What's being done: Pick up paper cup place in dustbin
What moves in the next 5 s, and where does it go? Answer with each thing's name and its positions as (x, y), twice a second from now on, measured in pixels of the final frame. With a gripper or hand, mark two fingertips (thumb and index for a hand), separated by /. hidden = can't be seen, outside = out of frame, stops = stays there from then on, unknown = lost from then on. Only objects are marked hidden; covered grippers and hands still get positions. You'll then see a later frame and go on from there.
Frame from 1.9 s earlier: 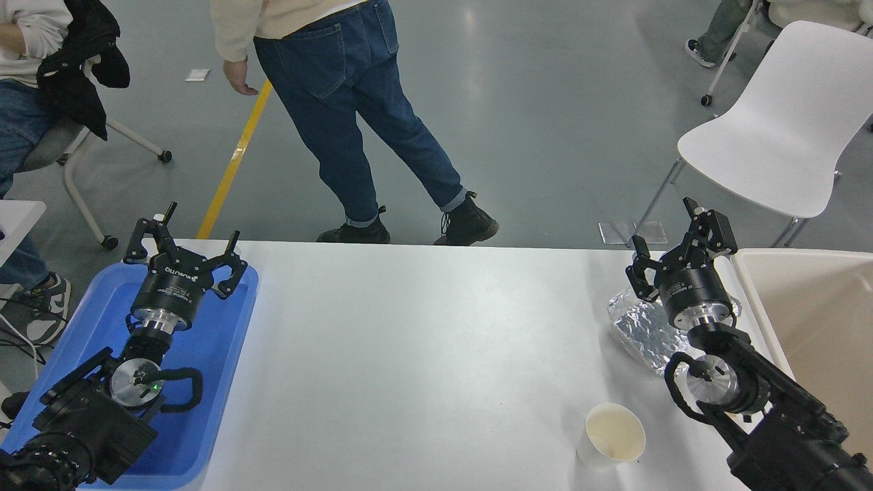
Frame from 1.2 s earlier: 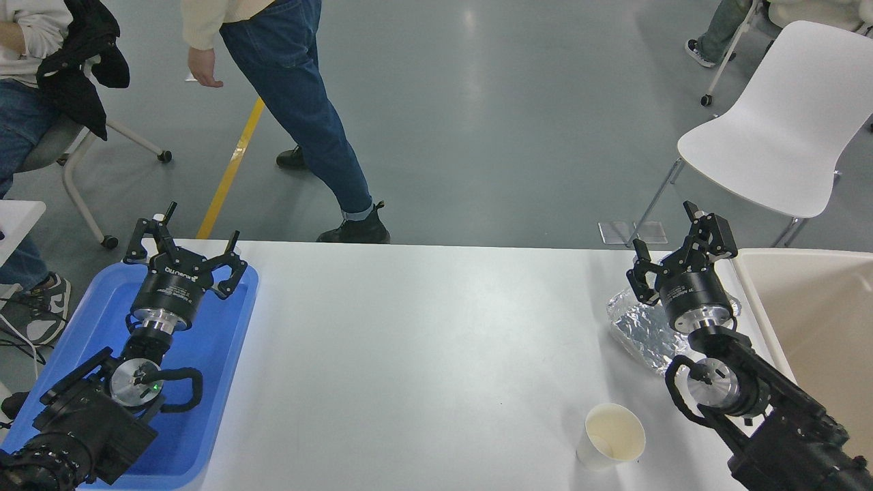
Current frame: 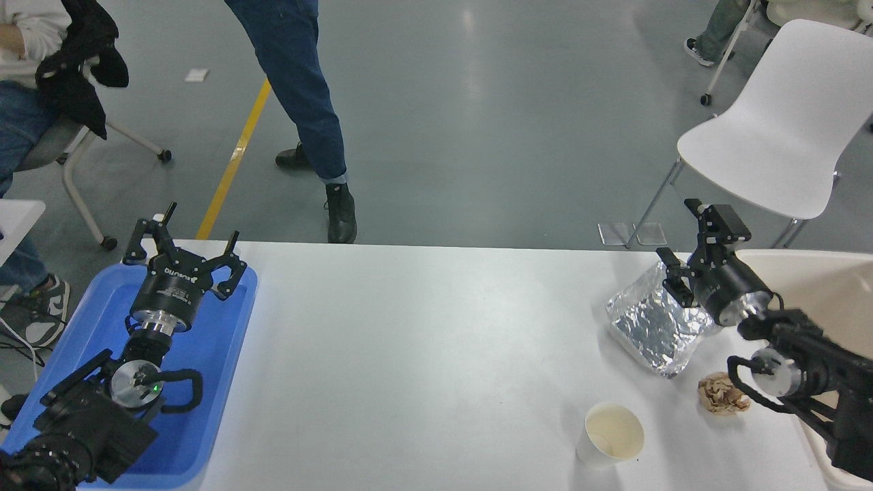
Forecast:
white paper cup: (611, 436) (611, 436) (611, 436) (611, 436) (611, 436) (611, 436) (611, 436) (611, 436) (611, 436) (611, 436) (590, 436)
human hand on the right: outside (314, 29)/(323, 30) (324, 22)/(331, 24) (296, 40)/(304, 44) outside outside outside outside outside outside outside
robot's right gripper: (674, 203)/(658, 249) (648, 230)/(672, 268) (653, 289)/(709, 304) (647, 260)/(711, 254) (638, 257)/(705, 246) (630, 320)/(683, 316) (629, 422)/(672, 423) (611, 421)/(667, 426) (601, 416)/(653, 423) (606, 424)/(648, 430) (620, 450)/(620, 450)

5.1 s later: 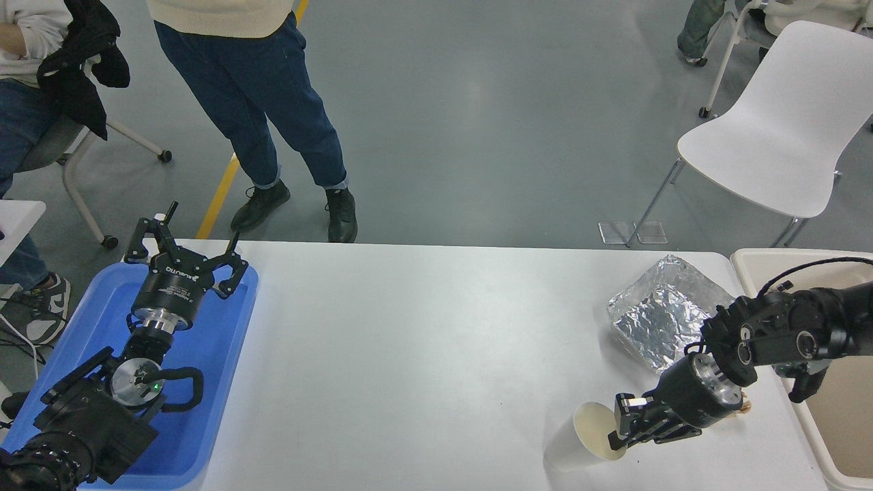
white paper cup: (585, 436) (588, 416) (624, 359) (653, 271) (672, 206) (764, 218) hidden hidden hidden hidden hidden
human hand on the left: outside outside outside outside outside outside (105, 4)/(112, 18) (105, 11)/(116, 27) (65, 23)/(77, 42) (44, 23)/(56, 42) (36, 23)/(48, 41)
human hand on the right: outside outside outside outside outside outside outside (266, 0)/(241, 3) (231, 0)/(205, 3) (211, 0)/(184, 10) outside
robot's right gripper: (619, 449)/(619, 449) (618, 431)/(618, 431) (659, 386)/(659, 386) (696, 268)/(696, 268) (717, 202)/(717, 202) (802, 225)/(802, 225) outside outside outside outside outside

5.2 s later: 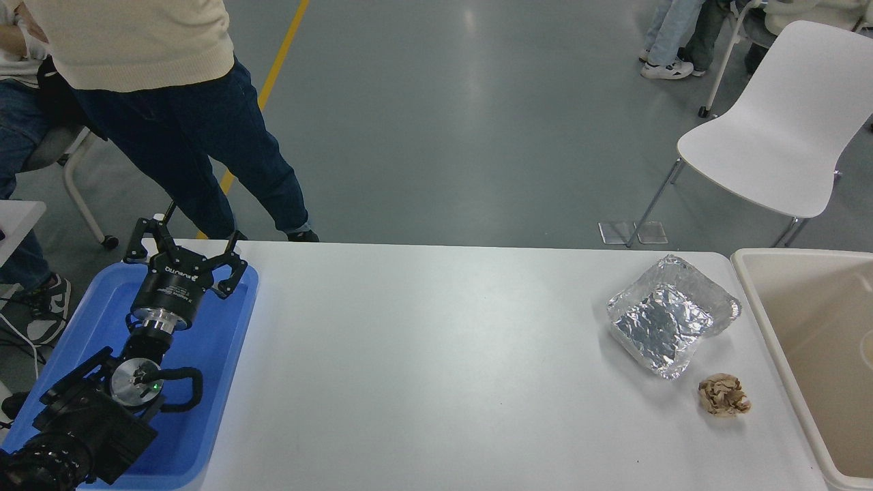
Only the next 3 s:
robot's right gripper: outside outside outside (851, 337)/outside (827, 356)/outside (781, 318)/(861, 333) (721, 253)/(798, 252)

